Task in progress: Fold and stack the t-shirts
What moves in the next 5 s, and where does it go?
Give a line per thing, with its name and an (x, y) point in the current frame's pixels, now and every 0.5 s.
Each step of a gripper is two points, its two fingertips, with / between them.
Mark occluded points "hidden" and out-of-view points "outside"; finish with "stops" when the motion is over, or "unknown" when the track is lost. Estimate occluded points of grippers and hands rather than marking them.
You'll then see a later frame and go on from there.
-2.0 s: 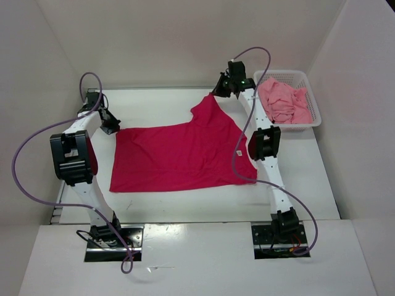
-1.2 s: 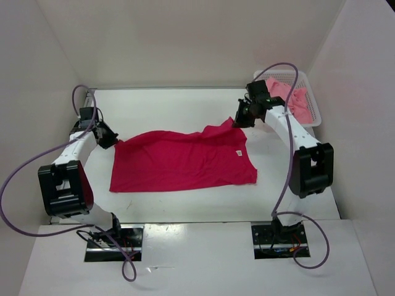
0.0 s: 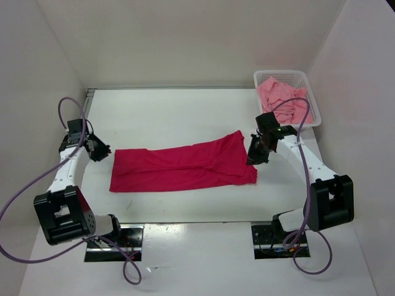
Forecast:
robot's left gripper: (108, 154)/(110, 152) (139, 158)/(140, 157) (138, 168)/(139, 167) (135, 169)/(136, 168) (141, 150)/(143, 149) (145, 160)/(146, 159) (145, 162)/(146, 160) (145, 163)/(146, 161) (145, 156)/(146, 155) stops
robot's right gripper: (246, 164)/(246, 164) (214, 148)/(214, 148) (211, 155)/(211, 155) (219, 172)/(219, 172) (212, 163)/(217, 164) (215, 168)/(219, 168) (213, 172)/(215, 172) (206, 179)/(207, 179) (209, 171)/(210, 171) (212, 172)/(218, 172) (211, 174)/(216, 174)

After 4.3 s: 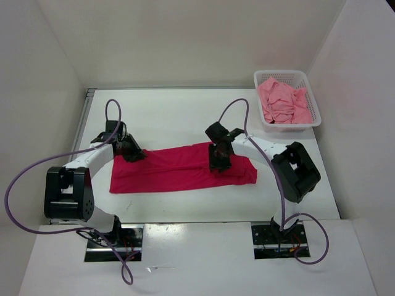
crimson t-shirt: (184, 168) (184, 168) (184, 168) (184, 169) (185, 168) (185, 168) (185, 169) (185, 169) (185, 168) (184, 168) (171, 154)
robot's left gripper: (145, 157)/(146, 156) (145, 158)/(146, 157) (146, 158)/(147, 157) (146, 158)/(148, 157) (149, 153)/(151, 152) (168, 160)/(170, 159) (152, 163)/(155, 161) (146, 160)/(149, 158) (131, 160)/(133, 156) (158, 162)/(158, 162) (161, 148)/(161, 148)
robot's right gripper: (211, 171)/(218, 172) (212, 173)/(215, 173) (213, 175)/(213, 175) (205, 181)/(206, 181) (213, 174)/(213, 174) (230, 181)/(230, 181) (227, 179)/(229, 179) (228, 150)/(228, 150) (236, 137)/(237, 138) (221, 157)/(221, 157) (206, 143)/(206, 143)

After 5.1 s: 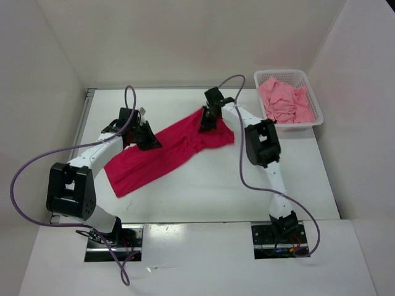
crimson t-shirt: (167, 150) (160, 136) (160, 136) (161, 136) (176, 141) (190, 145) (190, 146) (190, 152) (191, 158) (191, 147) (193, 139)
robot's left gripper: (162, 146)/(162, 146) (164, 143)/(164, 143) (136, 142)/(137, 141) (134, 149)/(135, 148) (149, 155)/(153, 153) (162, 187)/(169, 185) (160, 194)/(169, 191) (166, 197)/(169, 196) (165, 206)/(165, 206) (167, 184)/(167, 184) (168, 147)/(168, 147)
robot's right gripper: (200, 132)/(200, 132) (195, 95)/(201, 97) (162, 158)/(167, 159) (154, 170)/(156, 170) (197, 169)/(197, 169) (212, 184)/(220, 187) (212, 197)/(216, 199) (212, 197)/(213, 198) (211, 210)/(211, 210) (219, 183)/(219, 183) (217, 145)/(217, 145)

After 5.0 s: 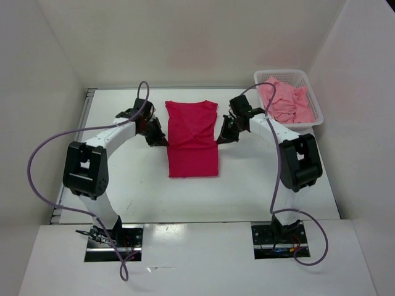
crimson t-shirt: (193, 139) (193, 137) (193, 136) (193, 137) (192, 137) (191, 138) (191, 138) (191, 138) (190, 140) (187, 144) (185, 146)
robot's left gripper: (168, 145)/(168, 145) (168, 138)/(169, 138) (181, 144)/(183, 143) (178, 171)/(179, 170) (175, 172)/(176, 171) (169, 168)/(171, 166) (167, 173)/(171, 170) (167, 172)/(169, 171) (168, 173)/(168, 173) (161, 192)/(161, 192) (157, 129)/(157, 129)
robot's right gripper: (217, 143)/(217, 143) (216, 138)/(217, 138) (207, 134)/(207, 134) (190, 150)/(190, 150) (187, 126)/(187, 126) (193, 134)/(193, 134) (208, 164)/(210, 165) (212, 172)/(216, 173) (213, 173)/(213, 173) (218, 190)/(218, 190) (206, 119)/(206, 119)

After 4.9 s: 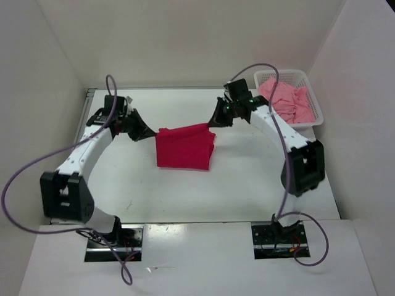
crimson t-shirt: (185, 147) (185, 141) (185, 141) (185, 142) (185, 144) (185, 145) (191, 146) (162, 134) (119, 119) (109, 117) (109, 117)
robot's left gripper: (156, 134)/(156, 134) (161, 123)/(161, 123) (156, 118)/(159, 116) (172, 155)/(175, 153) (159, 154)/(170, 146) (154, 149)/(166, 142) (180, 139)/(181, 138) (156, 104)/(156, 104) (95, 118)/(102, 104) (88, 138)/(94, 120) (111, 131)/(111, 130)
robot's right gripper: (209, 126)/(209, 126) (208, 123)/(208, 123) (211, 124)/(211, 124) (201, 155)/(201, 155) (201, 152)/(202, 152) (201, 140)/(205, 141) (206, 145)/(210, 146) (210, 151)/(214, 152) (210, 153)/(214, 155) (209, 154)/(217, 157) (208, 139)/(208, 139)

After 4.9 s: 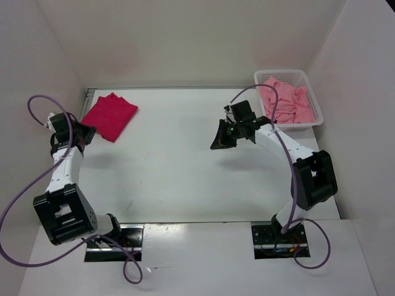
pink t-shirt: (286, 102) (286, 102) (286, 102) (285, 103) (278, 93) (249, 100) (200, 155) (187, 184) stops
robot's left gripper: (95, 129)/(96, 128) (169, 145)/(170, 145) (183, 162)/(191, 160) (184, 168)/(193, 165) (186, 155)/(197, 152) (158, 132)/(168, 123) (142, 133)/(150, 123) (153, 156)/(164, 148) (160, 122)/(167, 112) (163, 102)/(165, 88) (165, 115)/(167, 100)
robot's right gripper: (211, 148)/(211, 148) (222, 108)/(222, 108) (280, 99)/(286, 105) (283, 103)/(285, 104) (284, 78)/(284, 78) (242, 4)/(242, 4) (223, 73)/(223, 73) (227, 110)/(227, 110) (213, 94)/(223, 102) (180, 141)/(192, 145) (172, 152)/(184, 155)

